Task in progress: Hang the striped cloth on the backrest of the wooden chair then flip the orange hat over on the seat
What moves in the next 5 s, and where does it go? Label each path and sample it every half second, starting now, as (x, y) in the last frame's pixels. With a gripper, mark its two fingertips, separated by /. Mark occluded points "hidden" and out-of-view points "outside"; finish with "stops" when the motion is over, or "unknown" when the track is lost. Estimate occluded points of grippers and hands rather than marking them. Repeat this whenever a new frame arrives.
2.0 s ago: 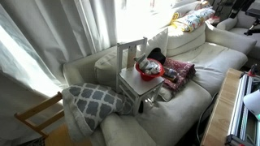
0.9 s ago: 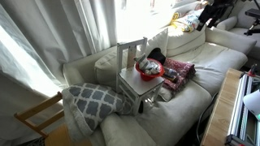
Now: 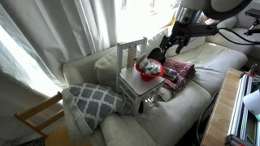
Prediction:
grey and white striped cloth: (147, 65) (147, 65) (147, 65) (147, 65) (147, 65) (147, 65) (147, 63) (146, 57) (144, 48) (142, 42) (137, 39)
gripper: (176, 53)/(163, 56) (170, 54)/(156, 55) (158, 54)/(145, 53) (151, 55)/(139, 53) (149, 58)/(141, 57) (145, 58)/(143, 58) (143, 53)/(143, 53) (145, 40)/(144, 40) (146, 23)/(146, 22) (144, 12)/(144, 12) (141, 6)/(141, 6)

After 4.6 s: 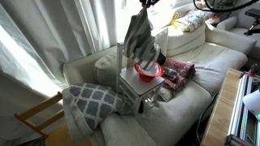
grey and white striped cloth: (141, 41) (136, 38) (130, 36) (126, 34) (127, 35) (127, 39) (127, 41) (130, 48) stops
gripper: (144, 12)/(144, 12) (139, 2)/(139, 2) (127, 2)/(126, 2) (129, 7)/(128, 7) (128, 10)/(128, 10) (125, 17)/(124, 17) (125, 21)/(123, 21) (129, 21)/(120, 21) (139, 10)/(126, 10) (154, 9)/(142, 7) (172, 15)/(161, 15)

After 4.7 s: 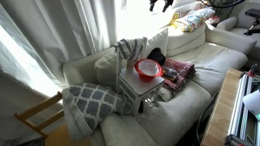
gripper: (163, 13)/(152, 11) (172, 16)/(161, 15) (173, 28)/(163, 28) (176, 55)/(165, 54) (172, 65)/(160, 63) (171, 73)/(160, 68) (169, 75)/(160, 69) (164, 76)/(157, 69) (159, 73)/(156, 69) (155, 70)/(155, 70) (155, 64)/(154, 64)

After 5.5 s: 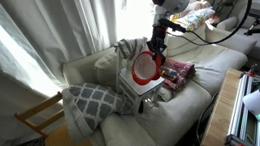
orange hat: (147, 68) (150, 72) (154, 70) (154, 68) (153, 69) (152, 70) (150, 71) (148, 75) stops
gripper: (155, 60)/(155, 60) (158, 65)/(158, 65) (161, 62)/(161, 62) (160, 62)/(159, 62) (158, 62)/(158, 62) (155, 68)/(154, 68) (148, 74)/(148, 74) (143, 78)/(141, 79) (144, 78)/(136, 85) (146, 65)/(136, 73) (158, 43)/(150, 49)

